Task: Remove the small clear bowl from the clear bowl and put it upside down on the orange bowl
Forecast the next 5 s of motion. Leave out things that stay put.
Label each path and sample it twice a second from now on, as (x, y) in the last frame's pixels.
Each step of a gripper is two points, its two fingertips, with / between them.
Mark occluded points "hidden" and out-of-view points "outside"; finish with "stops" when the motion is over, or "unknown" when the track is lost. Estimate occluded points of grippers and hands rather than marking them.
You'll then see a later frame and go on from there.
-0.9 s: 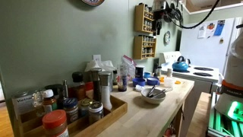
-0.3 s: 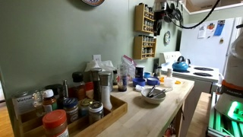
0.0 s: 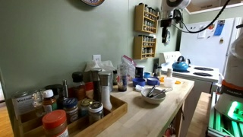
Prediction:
gripper: (165, 42)/(164, 43) (171, 51)/(171, 52) (172, 56)/(172, 56) (173, 65)/(175, 65) (172, 66)/(174, 66) (171, 71)/(173, 71) (170, 74)/(171, 75) (169, 76)/(170, 78) (169, 78)/(170, 79) stops

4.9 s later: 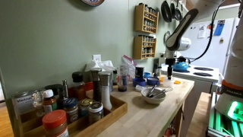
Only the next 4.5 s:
small clear bowl: (168, 81) (168, 78) (168, 68) (168, 67) (168, 66) (168, 68) (166, 73) (165, 74) stops
gripper: (169, 79)/(169, 80) (169, 76)/(170, 77) (170, 67)/(171, 67) (170, 63)/(171, 63) (172, 65)/(171, 65) (171, 65)/(170, 65) (169, 71)/(168, 71) (168, 71)/(166, 72) stops

